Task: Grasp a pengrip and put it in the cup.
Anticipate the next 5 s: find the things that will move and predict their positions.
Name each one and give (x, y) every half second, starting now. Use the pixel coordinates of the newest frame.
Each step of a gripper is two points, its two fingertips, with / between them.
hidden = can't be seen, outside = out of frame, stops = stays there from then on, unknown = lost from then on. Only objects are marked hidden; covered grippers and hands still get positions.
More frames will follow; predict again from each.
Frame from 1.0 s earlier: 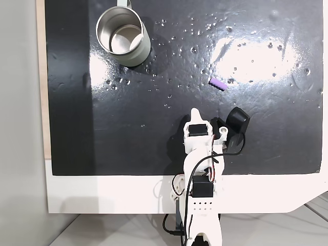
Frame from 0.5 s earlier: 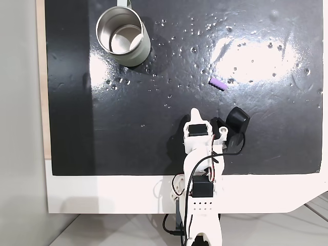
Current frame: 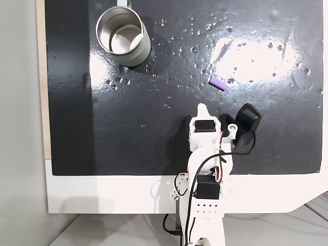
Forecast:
purple pen grip: (218, 84) (218, 84) (218, 84) (218, 84) (218, 84) (219, 83) (219, 79) (214, 61) (180, 47) (145, 33) (118, 23)
gripper: (205, 106)/(205, 106) (219, 95)/(219, 95) (222, 96)/(230, 78) (222, 96)/(230, 78) (221, 92)/(228, 74) (222, 88)/(225, 79) (225, 82)/(225, 81) (220, 63)/(221, 62) (177, 27)/(177, 27) (134, 26)/(134, 25) (124, 26)/(124, 22)

